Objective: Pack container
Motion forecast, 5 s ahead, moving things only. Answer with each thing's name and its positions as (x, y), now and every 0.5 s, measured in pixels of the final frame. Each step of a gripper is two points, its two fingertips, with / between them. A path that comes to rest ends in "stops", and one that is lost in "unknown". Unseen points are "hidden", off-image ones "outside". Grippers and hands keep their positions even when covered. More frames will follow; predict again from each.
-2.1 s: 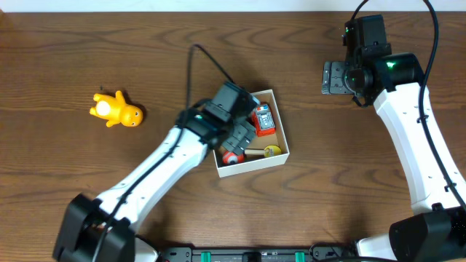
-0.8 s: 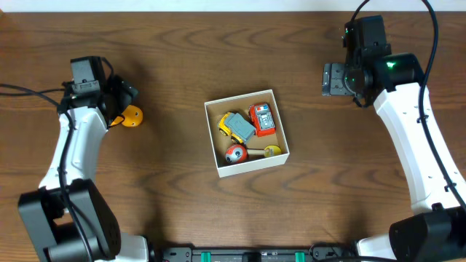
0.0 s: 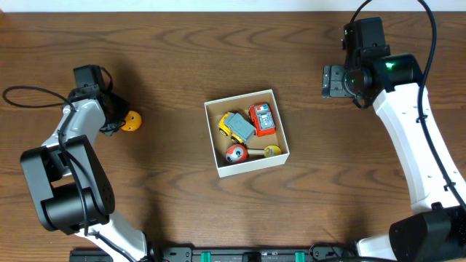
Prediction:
orange toy animal: (116, 114) (136, 90) (227, 98) (244, 119) (262, 140) (264, 144) stops
robot's left gripper: (119, 118)/(121, 115) (138, 89)/(140, 88) (221, 111)/(223, 112) (251, 133)/(253, 137) (249, 131)/(259, 151) (259, 103)/(268, 115) (269, 125)/(274, 128) (266, 140)/(270, 143) (267, 151)/(269, 153) (259, 156)/(260, 156) (259, 144)/(261, 145)

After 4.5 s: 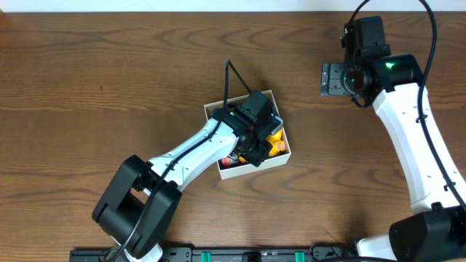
robot's left gripper: (259, 156)/(260, 156) (259, 144)/(261, 145) (267, 131)/(268, 132) (267, 144)/(268, 145) (266, 151)/(267, 151) (263, 143)/(270, 148) (251, 134)/(262, 142) (141, 89)/(180, 90) (101, 101)/(143, 94) (116, 134)/(159, 131) (114, 149)/(156, 145)
robot's right gripper: (327, 81)/(361, 82) (327, 81)/(361, 82) (327, 81)/(361, 82) (327, 81)/(361, 82) (327, 81)/(361, 82) (327, 81)/(361, 82) (326, 79)/(361, 80) (320, 43)/(362, 42) (341, 51)/(384, 54) (356, 124)/(399, 134) (357, 156)/(399, 166)

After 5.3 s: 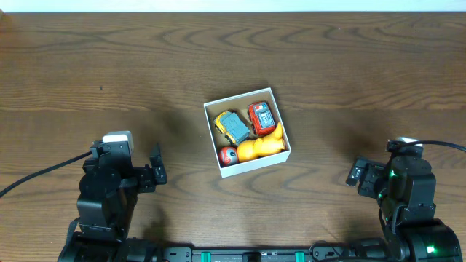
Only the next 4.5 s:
robot's left gripper: (113, 149)/(156, 145) (113, 149)/(156, 145) (114, 149)/(156, 145) (113, 149)/(156, 145) (113, 149)/(156, 145) (112, 153)/(155, 149) (105, 176)/(145, 166) (112, 151)/(149, 143) stops
robot's right gripper: (357, 156)/(399, 167) (365, 165)/(409, 176) (356, 146)/(398, 151) (337, 145)/(376, 145) stops

